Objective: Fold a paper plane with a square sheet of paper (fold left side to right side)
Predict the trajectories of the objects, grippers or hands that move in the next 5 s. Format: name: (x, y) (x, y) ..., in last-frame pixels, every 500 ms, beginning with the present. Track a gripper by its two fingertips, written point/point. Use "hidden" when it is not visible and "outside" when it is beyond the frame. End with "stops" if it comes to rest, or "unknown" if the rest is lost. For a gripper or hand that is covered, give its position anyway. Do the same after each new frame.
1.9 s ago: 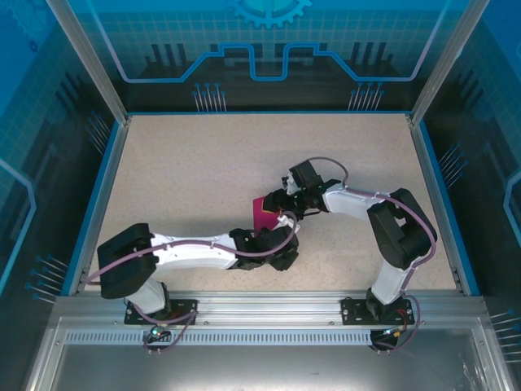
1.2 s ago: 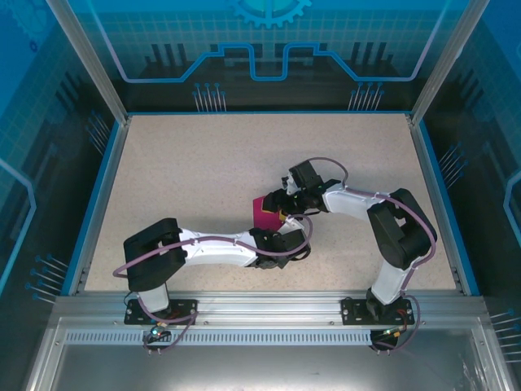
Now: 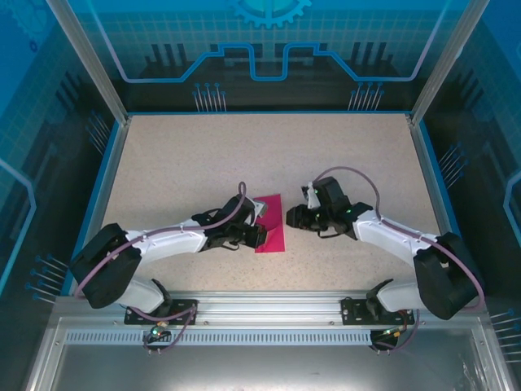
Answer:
robot's left gripper: (265, 236)/(265, 236) (262, 233)/(262, 233) (258, 235)/(258, 235) (257, 231)/(257, 231) stops
robot's right gripper: (286, 220)/(293, 221) (283, 245)/(283, 245) (283, 246)/(283, 246) (283, 246)/(283, 246) (282, 246)/(282, 246) (283, 246)/(283, 246) (283, 246)/(283, 246) (282, 244)/(282, 244) (270, 225)/(270, 225) (265, 224)/(265, 224) (270, 228)/(270, 228)

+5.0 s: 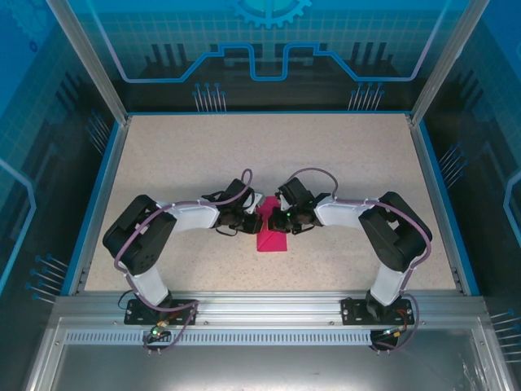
robot's left gripper: (259, 228)/(259, 228) (259, 228)/(260, 228) (254, 225)/(259, 226) (266, 244)/(270, 244) (264, 244)/(268, 244) (260, 248)/(264, 249) stops
robot's right gripper: (270, 228)/(270, 228) (274, 230)/(274, 230) (274, 230)/(274, 230) (274, 230)/(274, 230) (274, 230)/(274, 230) (274, 230)/(274, 230) (272, 228)/(272, 228) (265, 236)/(265, 236) (269, 237)/(269, 237) (277, 231)/(277, 231) (285, 225)/(285, 225)

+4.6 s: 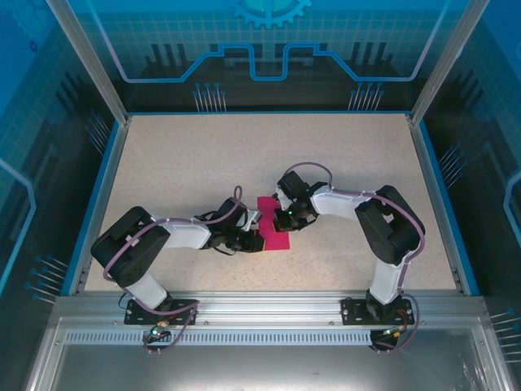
robot's left gripper: (262, 248)/(263, 248) (262, 248)/(263, 248) (262, 247)/(262, 247) (260, 248)/(261, 248) (270, 238)/(271, 238) (270, 241)/(271, 241) (264, 247)/(265, 247) (250, 251)/(254, 251) (253, 228)/(264, 228) (262, 225)/(265, 225) (262, 224)/(262, 224)
robot's right gripper: (278, 229)/(278, 229) (286, 224)/(286, 224) (289, 214)/(289, 214) (278, 227)/(278, 227) (278, 227)/(278, 227) (278, 227)/(278, 227) (279, 228)/(279, 228) (278, 225)/(281, 225) (288, 221)/(303, 221) (288, 227)/(302, 227) (280, 228)/(294, 230)

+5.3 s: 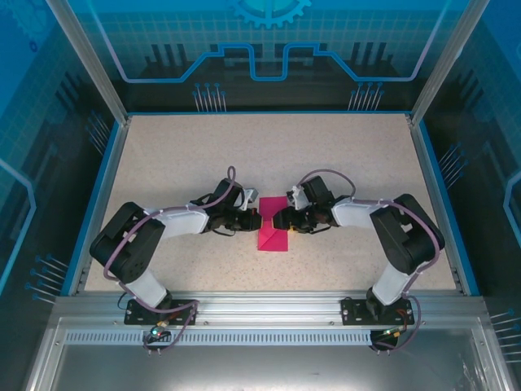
pink folded paper: (273, 224) (278, 217) (276, 188) (275, 181) (276, 182) (268, 193) (262, 207) (259, 219) (261, 221) (263, 222) (266, 223)
robot's left gripper: (261, 224)/(261, 224) (243, 214)/(260, 213) (250, 200)/(260, 198) (266, 203)/(270, 203) (269, 203)/(269, 203) (264, 213)/(264, 213) (247, 220)/(247, 221) (256, 235)/(257, 236) (263, 236)/(272, 244) (267, 230)/(285, 235) (240, 229)/(256, 227)
robot's right gripper: (273, 226)/(284, 228) (276, 214)/(276, 214) (282, 194)/(282, 194) (278, 187)/(278, 187) (279, 190)/(280, 190) (315, 201)/(336, 202) (347, 213)/(378, 218) (348, 216)/(379, 220) (339, 220)/(369, 223) (316, 220)/(341, 223) (271, 204)/(290, 206)

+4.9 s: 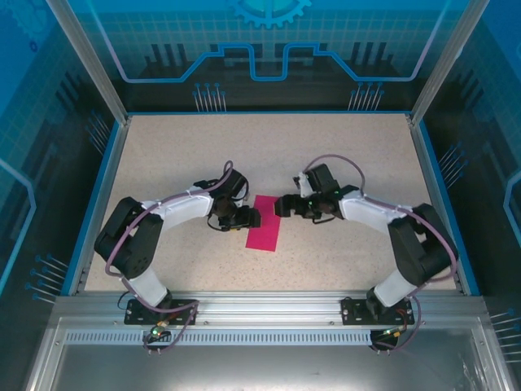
robot's left gripper: (240, 228)/(257, 226) (245, 228)/(261, 226) (250, 230)/(261, 228) (255, 232)/(256, 231) (259, 233)/(259, 233) (262, 234)/(262, 234) (263, 235)/(263, 235) (249, 231)/(259, 226) (265, 210)/(267, 209) (271, 216)/(271, 216) (271, 216)/(271, 216)
robot's right gripper: (277, 211)/(297, 212) (263, 200)/(281, 202) (265, 204)/(282, 205) (265, 204)/(282, 204) (274, 226)/(295, 214) (266, 265)/(281, 241) (264, 249)/(267, 243) (266, 248)/(266, 248) (265, 251)/(265, 251) (269, 246)/(269, 246) (279, 235)/(279, 235)

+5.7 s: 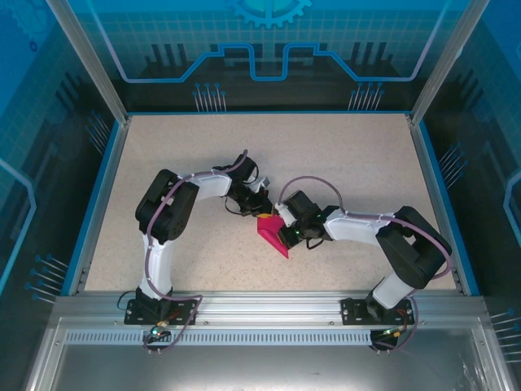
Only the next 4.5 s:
robot's left gripper: (271, 216)/(271, 216) (271, 216)/(271, 216) (271, 216)/(271, 216) (271, 216)/(271, 216) (270, 207)/(274, 206) (262, 217)/(263, 217) (272, 228)/(273, 228) (269, 235)/(269, 235) stops

